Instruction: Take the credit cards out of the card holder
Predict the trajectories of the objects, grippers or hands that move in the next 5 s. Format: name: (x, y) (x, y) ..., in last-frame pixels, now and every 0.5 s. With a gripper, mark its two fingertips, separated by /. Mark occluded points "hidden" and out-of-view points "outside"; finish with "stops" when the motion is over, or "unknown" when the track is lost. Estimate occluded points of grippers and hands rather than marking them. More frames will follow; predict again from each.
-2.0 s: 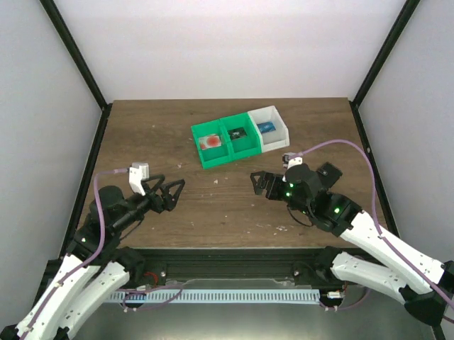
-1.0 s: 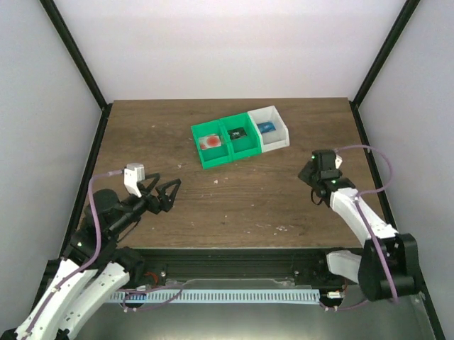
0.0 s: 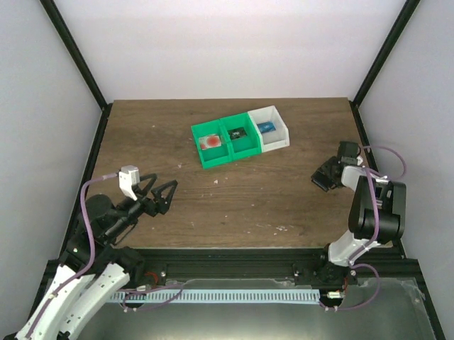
black card holder: (326, 176) (322, 174) (286, 175) (253, 189) (245, 197) (239, 201) (232, 199) (217, 201) (215, 201) (216, 202) (219, 203)
robot's left gripper: (157, 175)/(176, 182) (157, 175)/(176, 182) (159, 175)/(179, 182) (161, 175)/(180, 181) (166, 176)/(184, 180) (168, 176)/(185, 180) (188, 183)/(197, 184) (208, 198)/(214, 197) (211, 203)/(216, 202) (213, 203)/(214, 203) (212, 203)/(212, 203)
robot's right gripper: (328, 167)/(337, 176) (321, 165)/(330, 173) (282, 167)/(293, 171) (241, 187)/(251, 188) (241, 196)/(251, 195) (242, 201)/(249, 200) (238, 196)/(238, 196) (224, 199)/(224, 199) (218, 198)/(218, 198) stops

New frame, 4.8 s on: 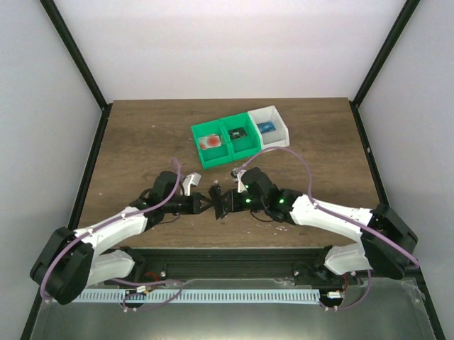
robot's left gripper: (213, 203)/(213, 203) (208, 204)/(208, 204) (206, 205)/(206, 205) (208, 204)/(208, 204) (202, 204)/(202, 204) (200, 205)/(200, 205) (201, 203)/(201, 203) (199, 205)/(199, 205) stops
robot's right gripper: (219, 200)/(219, 200) (223, 201)/(223, 201) (226, 207)/(236, 206) (219, 210)/(232, 207) (223, 209)/(232, 208) (236, 213)/(239, 212) (216, 205)/(229, 203) (206, 212)/(219, 210) (203, 214)/(217, 212) (209, 212)/(222, 210) (216, 210)/(223, 209)

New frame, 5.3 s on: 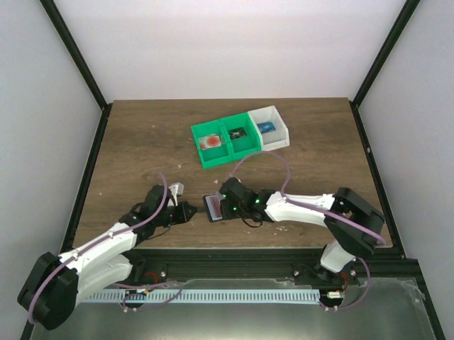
black credit card: hidden (231, 204) (231, 204) (231, 204) (231, 204) (230, 204) (229, 204) (227, 204) (226, 204) (221, 202) (211, 195)
robot's left gripper: (196, 210)/(196, 210) (194, 209)/(194, 209) (193, 196)/(202, 194) (208, 195)/(216, 192) (214, 197)/(222, 193) (214, 199)/(221, 196) (216, 200)/(223, 197) (219, 200)/(223, 199) (222, 201)/(222, 201) (218, 199)/(218, 199) (206, 193)/(206, 193)
robot's right gripper: (221, 209)/(227, 208) (233, 207)/(238, 207) (237, 211)/(242, 210) (233, 202)/(238, 201) (232, 205)/(235, 204) stops

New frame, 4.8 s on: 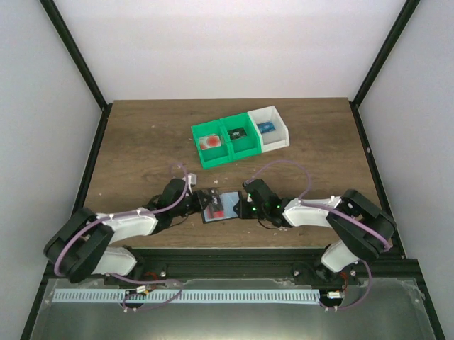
black credit card: (215, 200) (207, 189) (208, 190) (212, 194) (218, 216) (218, 215) (214, 194) (210, 187) (227, 160) (242, 133) (242, 129)
robot's left gripper: (211, 198)/(211, 198) (201, 188)/(201, 188) (204, 190)/(204, 190) (203, 193)/(204, 192) (209, 208)/(210, 209) (208, 206)/(208, 206) (202, 188)/(202, 188) (197, 183)/(197, 183) (196, 183)/(198, 183) (187, 175)/(201, 179) (176, 180)/(192, 184)
robot's right gripper: (235, 208)/(238, 208) (225, 198)/(232, 198) (216, 199)/(219, 199) (219, 203)/(219, 203) (228, 225)/(228, 225) (227, 218)/(229, 215) (223, 203)/(224, 204) (218, 196)/(218, 197) (230, 175)/(230, 175) (251, 137)/(251, 137) (248, 134)/(248, 134)

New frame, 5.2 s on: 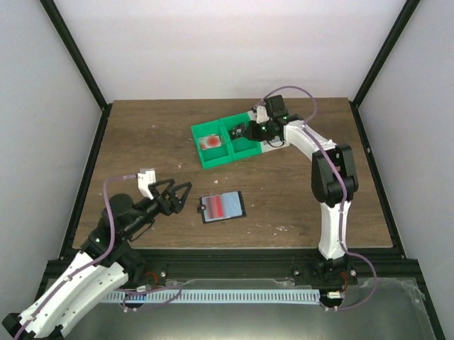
robot's left gripper: (175, 180)/(191, 184) (174, 180)/(191, 184) (173, 179)/(190, 183) (173, 180)/(190, 183) (176, 182)/(193, 183) (195, 194)/(207, 193) (207, 204)/(216, 200) (210, 209)/(219, 203) (195, 205)/(208, 199) (195, 200)/(206, 193) (209, 207)/(221, 200)
robot's right gripper: (245, 134)/(245, 134) (240, 134)/(240, 134) (242, 131)/(246, 132) (241, 126)/(247, 127) (239, 119)/(246, 120) (231, 157)/(239, 157) (228, 195)/(232, 195) (225, 208)/(227, 208) stops

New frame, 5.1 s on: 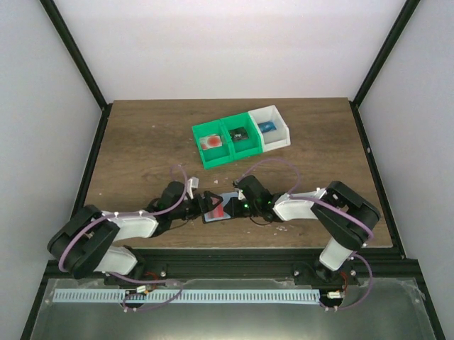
robot's left gripper: (209, 205)/(222, 199) (197, 204)/(213, 197) (195, 205)/(212, 198) (205, 199)/(220, 192) (203, 204)/(219, 197) (202, 203)/(218, 197) (206, 213)/(222, 206) (208, 211)/(225, 205) (205, 208)/(222, 201) (208, 212)/(225, 204) (210, 211)/(226, 204)

